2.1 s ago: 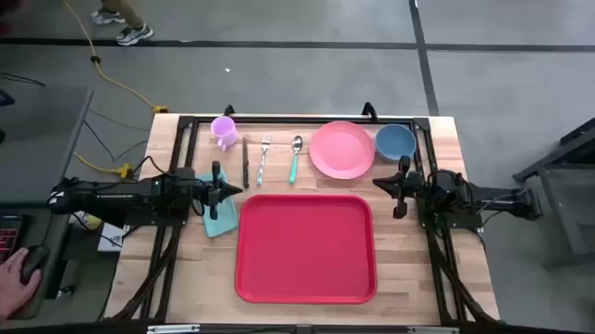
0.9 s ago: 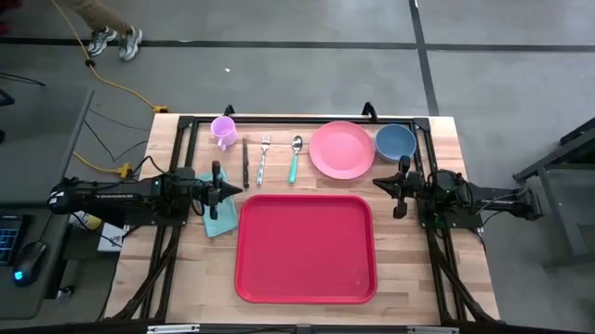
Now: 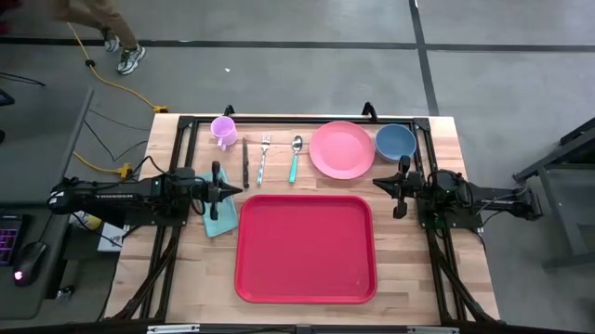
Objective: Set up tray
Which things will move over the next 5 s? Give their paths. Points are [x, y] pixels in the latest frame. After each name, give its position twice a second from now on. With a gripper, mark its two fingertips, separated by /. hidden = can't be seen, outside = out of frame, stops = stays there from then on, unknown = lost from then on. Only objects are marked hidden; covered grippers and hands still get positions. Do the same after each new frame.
robot's left gripper: [242, 191]/[242, 193] [242, 191]/[242, 193] [241, 172]/[241, 173] [236, 160]/[236, 161] [178, 123]/[179, 123] [195, 146]/[197, 147] [208, 151]/[216, 153] [203, 144]/[221, 146] [209, 144]/[226, 147] [210, 146]/[227, 148] [211, 145]/[222, 146]

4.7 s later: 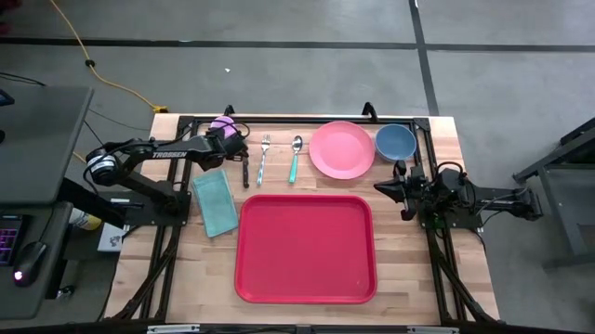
purple mug: [224, 133] [230, 136] [233, 139] [236, 136] [248, 137] [271, 149] [298, 176] [326, 203] [345, 218] [349, 214] [353, 210]
robot's left gripper: [211, 146]/[226, 147] [211, 145]/[219, 146] [215, 145]/[216, 146] [213, 141]/[214, 141] [231, 120]/[232, 120] [260, 139]/[260, 139] [291, 177]/[291, 178] [326, 182]/[326, 183] [337, 193]/[338, 194] [340, 185]/[341, 185] [342, 189]/[342, 189]

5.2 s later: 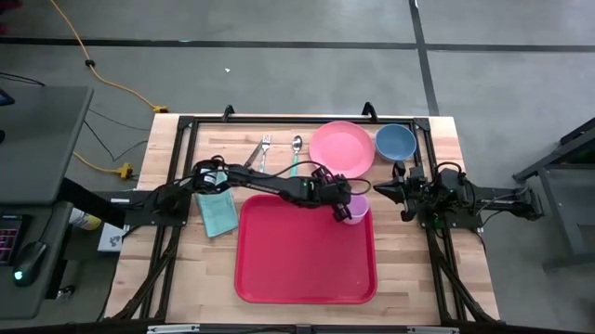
robot's left gripper: [342, 189]/[342, 190] [344, 196]/[345, 199] [343, 193]/[347, 204] [332, 190]/[335, 202] [316, 147]/[321, 159] [260, 109]/[267, 121] [233, 138]/[236, 152] [223, 152]/[224, 164] stops
robot's right gripper: [374, 189]/[374, 189] [374, 189]/[374, 189] [374, 189]/[374, 189] [375, 188]/[375, 188] [386, 180]/[386, 180] [390, 178]/[390, 177] [389, 169]/[389, 169] [413, 132]/[414, 132] [371, 124]/[371, 124] [325, 144]/[325, 144] [305, 153]/[305, 153]

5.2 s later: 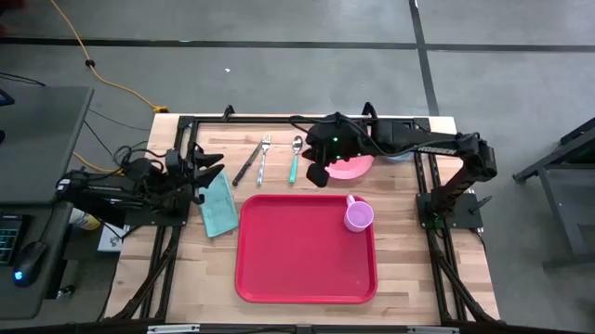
robot's left gripper: [222, 155]/[222, 165] [209, 153]/[209, 165] stops
robot's right gripper: [302, 157]/[302, 157] [296, 146]/[296, 146] [291, 144]/[291, 144] [299, 149]/[299, 149] [306, 169]/[312, 160] [310, 175]/[316, 164] [312, 179]/[319, 169] [320, 174]/[326, 164] stops

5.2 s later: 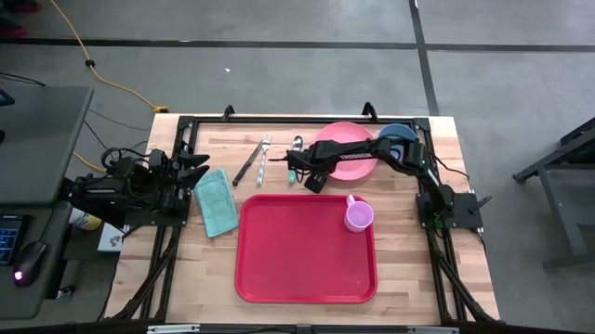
pink plate: [345, 150] [345, 150] [344, 147] [338, 145] [321, 141] [304, 139] [293, 159] stops
robot's right gripper: [323, 174]/[329, 163] [325, 172]/[330, 164] [327, 171]/[328, 169] [326, 171]/[326, 171] [309, 153]/[309, 153] [299, 146]/[299, 146] [284, 181]/[284, 181] [294, 182]/[294, 182] [318, 146]/[318, 146] [348, 111]/[348, 111] [357, 149]/[357, 149]

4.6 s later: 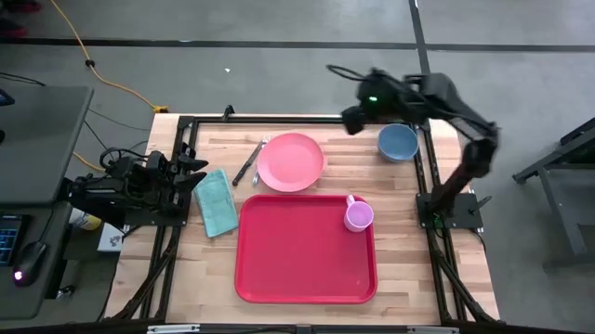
robot's left gripper: [208, 162]/[206, 174] [208, 161]/[206, 172] [208, 159]/[205, 169] [208, 157]/[206, 167] [208, 153]/[206, 163] stops
robot's right gripper: [359, 111]/[359, 111] [347, 154]/[347, 154] [337, 158]/[337, 158] [341, 154]/[345, 154] [329, 159]/[334, 159] [318, 157]/[324, 157] [317, 157]/[323, 156] [315, 156]/[321, 156] [309, 159]/[314, 160] [311, 158]/[311, 158] [309, 155]/[309, 155]

